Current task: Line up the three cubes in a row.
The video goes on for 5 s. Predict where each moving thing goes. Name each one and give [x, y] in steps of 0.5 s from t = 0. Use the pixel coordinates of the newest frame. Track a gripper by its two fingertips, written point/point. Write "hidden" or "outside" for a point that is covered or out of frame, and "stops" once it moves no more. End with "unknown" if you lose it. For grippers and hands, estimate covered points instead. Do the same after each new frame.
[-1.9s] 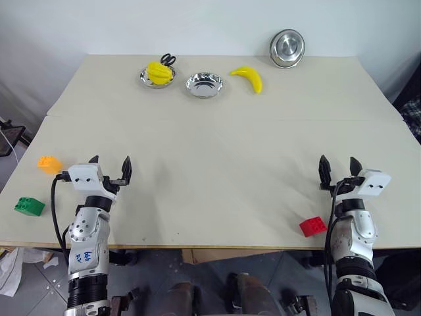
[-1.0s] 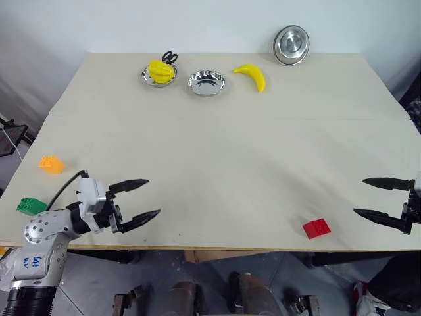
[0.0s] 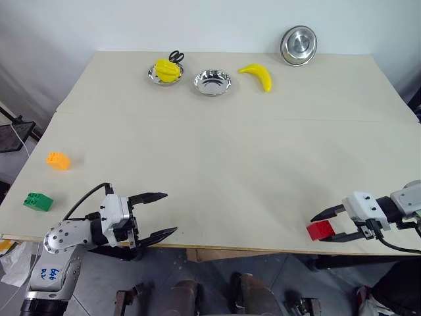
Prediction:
red toy block: [320, 230] [283, 186] [272, 185] [265, 184] [263, 185] [268, 185] [267, 185] [266, 185] [267, 186] [267, 186] [272, 186]
green toy block: [38, 202] [36, 203] [35, 203] [34, 204] [32, 206] [37, 201] [36, 202] [34, 203] [38, 198] [171, 175] [229, 177]
left gripper: [168, 195]/[178, 228] [169, 190]/[179, 223] [168, 189]/[178, 222] [159, 189]/[171, 219] [73, 196]/[105, 208] [12, 218]/[50, 219] [3, 215]/[42, 211] [10, 205]/[45, 202] [24, 198]/[47, 197] [167, 167]/[174, 179] [228, 168]/[229, 182]
right gripper: [319, 240]/[310, 221] [281, 195]/[280, 177] [273, 197]/[270, 176] [274, 196]/[270, 171] [289, 199]/[288, 168] [286, 203]/[286, 171] [282, 204]/[282, 173] [283, 209]/[283, 177] [285, 209]/[286, 177] [310, 214]/[314, 183] [321, 234]/[327, 199]

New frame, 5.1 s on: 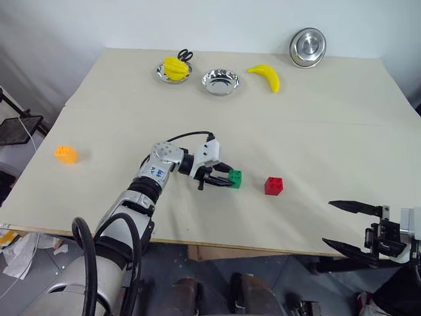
red toy block: [274, 186] [274, 186] [273, 186] [266, 184] [270, 186] [268, 185] [264, 184] [264, 184] [269, 186] stops
orange toy block: [66, 154] [67, 153] [66, 154] [57, 159] [61, 157] [62, 157] [50, 163] [55, 162] [133, 152] [194, 180] [201, 182]
left gripper: [234, 171]/[236, 184] [238, 172]/[238, 187] [240, 174]/[239, 192] [179, 169]/[178, 199] [17, 211]/[55, 215] [1, 217]/[39, 212] [26, 160]/[57, 157] [47, 166]/[65, 165] [126, 149]/[136, 161] [191, 172]/[192, 188] [199, 174]/[199, 189]
right gripper: [322, 239]/[328, 202] [317, 236]/[323, 200] [312, 234]/[318, 199] [301, 223]/[305, 190] [281, 210]/[284, 178] [278, 207]/[282, 176] [276, 206]/[280, 174] [275, 210]/[280, 178] [285, 217]/[290, 184] [306, 228]/[312, 194] [304, 234]/[312, 200]

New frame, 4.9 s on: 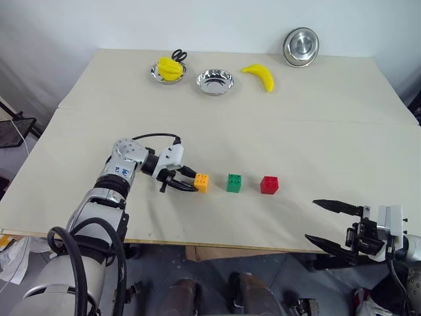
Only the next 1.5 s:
left gripper: [199, 175]/[199, 190] [199, 172]/[200, 186] [199, 162]/[198, 187] [124, 175]/[127, 205]
right gripper: [305, 235]/[312, 201] [303, 231]/[310, 197] [299, 228]/[307, 195] [304, 213]/[309, 182]

